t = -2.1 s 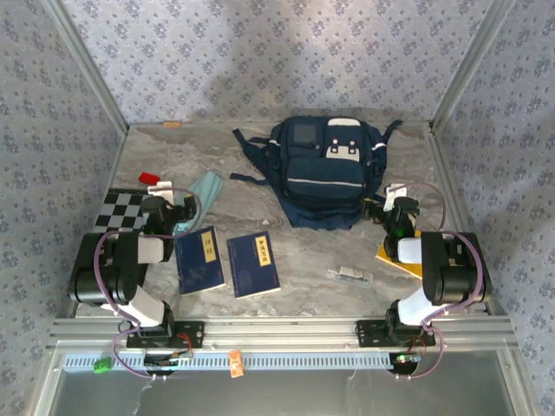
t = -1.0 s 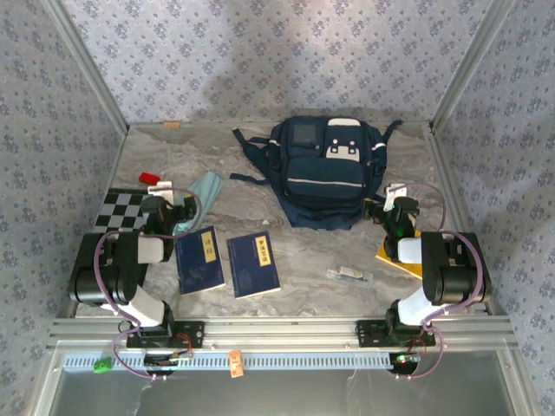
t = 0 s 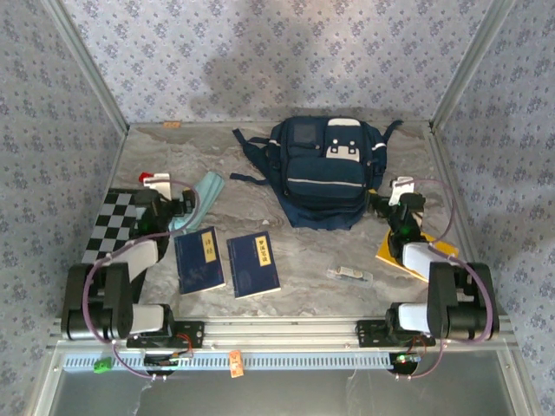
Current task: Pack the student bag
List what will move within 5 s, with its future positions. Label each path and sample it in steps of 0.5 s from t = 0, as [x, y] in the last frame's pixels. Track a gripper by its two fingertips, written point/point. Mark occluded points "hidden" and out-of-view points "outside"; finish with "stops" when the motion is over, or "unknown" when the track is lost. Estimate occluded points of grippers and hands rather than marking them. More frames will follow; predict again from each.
navy backpack: [323, 171] [323, 171] [323, 171] [320, 170] [313, 169] [307, 167] [307, 167] [307, 167] [312, 167] [318, 163] [316, 160]
left gripper: [193, 192]/[194, 198] [183, 180]/[185, 185] [204, 189]/[205, 194] [227, 196]/[228, 201] [242, 193]/[244, 200] [260, 193]/[262, 200] [287, 202]/[288, 207] [305, 206]/[305, 211] [304, 200]/[305, 205] [296, 177]/[296, 182] [292, 165]/[292, 171]
right gripper: [368, 191]/[368, 198] [376, 187]/[375, 193] [358, 191]/[357, 197] [332, 195]/[330, 201] [303, 196]/[301, 202] [287, 194]/[286, 200] [324, 179]/[322, 184] [348, 171]/[351, 178] [352, 175]/[359, 183] [349, 180]/[350, 184] [338, 184]/[339, 188]

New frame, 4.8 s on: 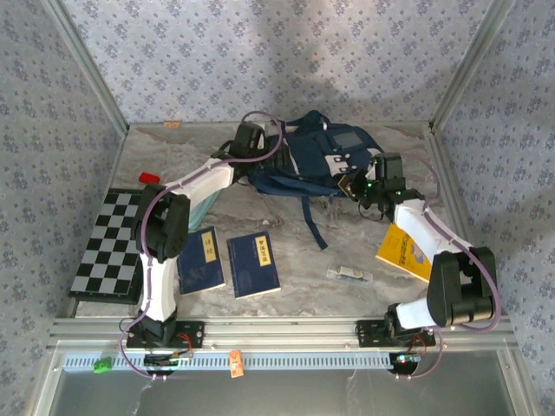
navy backpack: [316, 159] [316, 161] [316, 163] [313, 166] stops
left gripper: [289, 154]/[289, 159] [298, 181]/[297, 188] [307, 203]/[307, 212] [316, 209]/[318, 217] [325, 214]/[329, 221] [323, 210]/[326, 215] [322, 209]/[324, 212] [320, 208]/[323, 211] [312, 212]/[315, 218] [330, 211]/[336, 218] [326, 208]/[330, 213]
right gripper: [338, 183]/[340, 186] [337, 187]/[338, 190] [336, 190]/[337, 194] [332, 191]/[333, 195] stops

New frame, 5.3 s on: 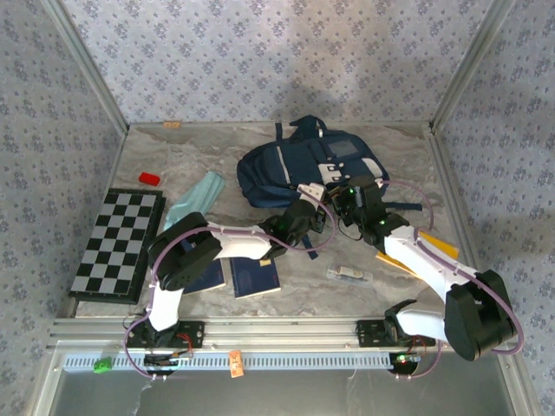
left gripper: [324, 206]/[327, 210] [316, 208]/[319, 212] [307, 212]/[309, 216] [301, 214]/[302, 218] [298, 213]/[299, 217] [300, 211]/[301, 214] [301, 215]/[301, 218] [303, 218]/[302, 222] [301, 217]/[300, 221] [280, 216]/[279, 219] [290, 215]/[289, 218]
right gripper: [329, 191]/[330, 194] [329, 191]/[330, 195] [334, 189]/[336, 193] [338, 187]/[340, 191] [339, 184]/[342, 190] [343, 181]/[349, 192] [328, 191]/[333, 204] [315, 200]/[319, 211] [319, 202]/[322, 206] [336, 194]/[339, 198] [336, 194]/[343, 205]

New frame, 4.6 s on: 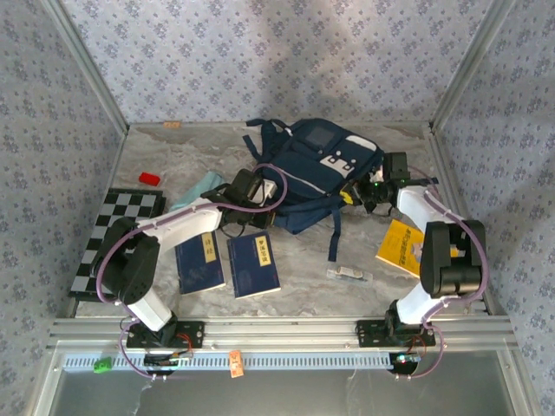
navy backpack: [312, 172] [304, 172] [297, 172] [297, 172] [298, 171] [300, 170] [303, 170] stops
left gripper: [275, 216]/[274, 219] [294, 215]/[293, 218] [310, 215]/[309, 218] [310, 215]/[310, 218] [300, 216]/[299, 219] [296, 213]/[295, 217] [294, 210]/[293, 214] [293, 207]/[292, 210] [283, 195]/[283, 199] [272, 182]/[272, 186] [261, 168]/[261, 173]
right gripper: [340, 192]/[343, 196] [336, 195]/[343, 207] [325, 199]/[336, 218] [314, 205]/[320, 214] [323, 201]/[327, 207] [321, 200]/[326, 209] [316, 200]/[322, 212] [310, 199]/[318, 216] [306, 202]/[314, 217] [301, 205]/[310, 218] [297, 207]/[306, 218]

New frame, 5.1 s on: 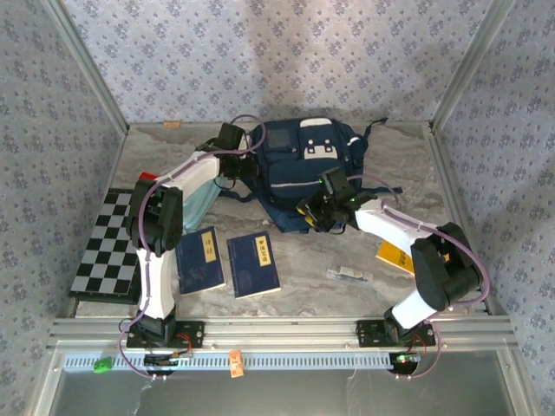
blue book with yellow label: [253, 264] [253, 264] [253, 264] [253, 264] [253, 264] [253, 264] [253, 264] [252, 264] [253, 264] [254, 261] [256, 239]
left gripper: [258, 166]/[258, 170] [255, 212]/[255, 217] [251, 249]/[251, 254] [248, 252]/[248, 257] [246, 255]/[246, 260] [245, 256]/[245, 261] [245, 256]/[245, 261] [246, 256]/[246, 261] [246, 256]/[246, 261] [243, 255]/[243, 261] [230, 231]/[228, 238]
right gripper: [297, 208]/[305, 218] [288, 232]/[292, 241] [277, 254]/[277, 261] [271, 256]/[271, 263] [264, 259]/[265, 266] [259, 258]/[260, 266] [256, 257]/[256, 265] [258, 254]/[260, 262] [264, 255]/[265, 261] [265, 254]/[265, 258] [267, 241]/[270, 244]

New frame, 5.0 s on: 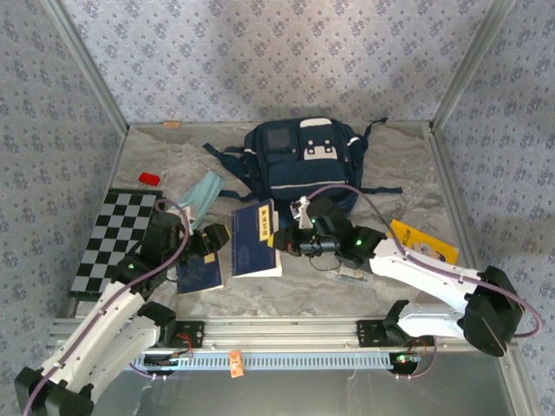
blue book with yellow label: [256, 239] [260, 219] [259, 211] [262, 207] [267, 197] [275, 189] [294, 196] [327, 210] [357, 216] [357, 214] [356, 211]
left gripper: [230, 231]/[228, 238] [245, 222]/[234, 234] [249, 224]/[232, 241] [247, 220]/[240, 228] [253, 211]/[246, 219] [258, 204]/[251, 212] [259, 204]/[255, 211] [280, 210]/[279, 220] [315, 213]/[310, 220] [322, 209]/[316, 215] [319, 202]/[316, 206]
right gripper: [267, 241]/[270, 244] [274, 221]/[277, 225] [275, 214]/[278, 219] [280, 215]/[284, 220] [281, 210]/[290, 222] [285, 206]/[298, 223] [303, 212]/[309, 219] [335, 223]/[338, 227] [361, 228]/[364, 232] [363, 225]/[366, 229] [362, 223]/[365, 227]

